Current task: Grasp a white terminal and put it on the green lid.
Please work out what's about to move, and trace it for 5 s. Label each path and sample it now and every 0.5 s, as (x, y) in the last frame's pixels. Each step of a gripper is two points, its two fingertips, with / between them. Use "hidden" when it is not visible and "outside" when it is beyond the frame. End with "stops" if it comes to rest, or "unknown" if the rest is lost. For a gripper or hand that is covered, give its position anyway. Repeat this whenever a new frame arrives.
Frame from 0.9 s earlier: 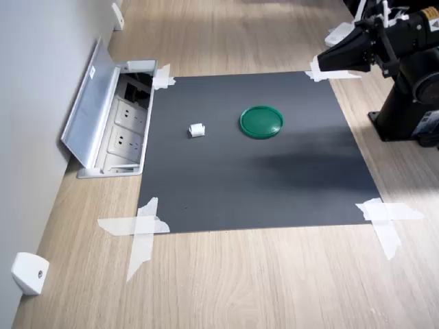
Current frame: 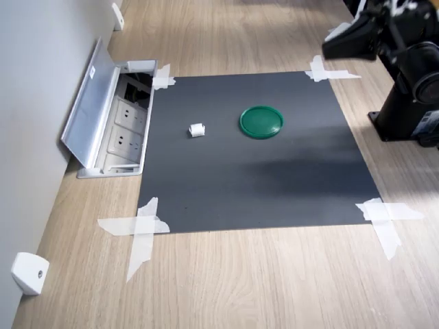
black robot gripper: (325, 57)/(323, 47) (281, 47)/(276, 38) (236, 36)/(230, 28) (214, 63)/(203, 48) (197, 73)/(183, 54) (196, 93)/(184, 73) (200, 115)/(190, 95) (202, 129)/(194, 110) (201, 133)/(193, 114) (199, 136)/(193, 118) (199, 138)/(194, 124)

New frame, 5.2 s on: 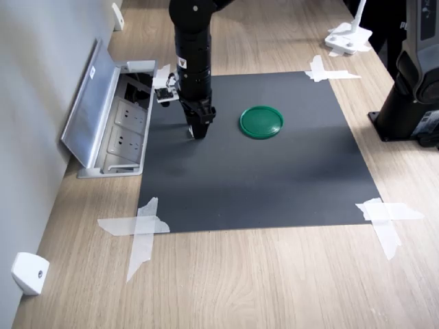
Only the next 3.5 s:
white terminal: (197, 131) (186, 119) (238, 103) (259, 103) (260, 111) (257, 117) stops
black robot gripper: (199, 138)/(195, 126) (189, 125)/(185, 114) (244, 109)/(233, 101) (266, 108)/(253, 101) (266, 117)/(254, 110) (267, 123)/(249, 112) (244, 53)/(226, 33) outside

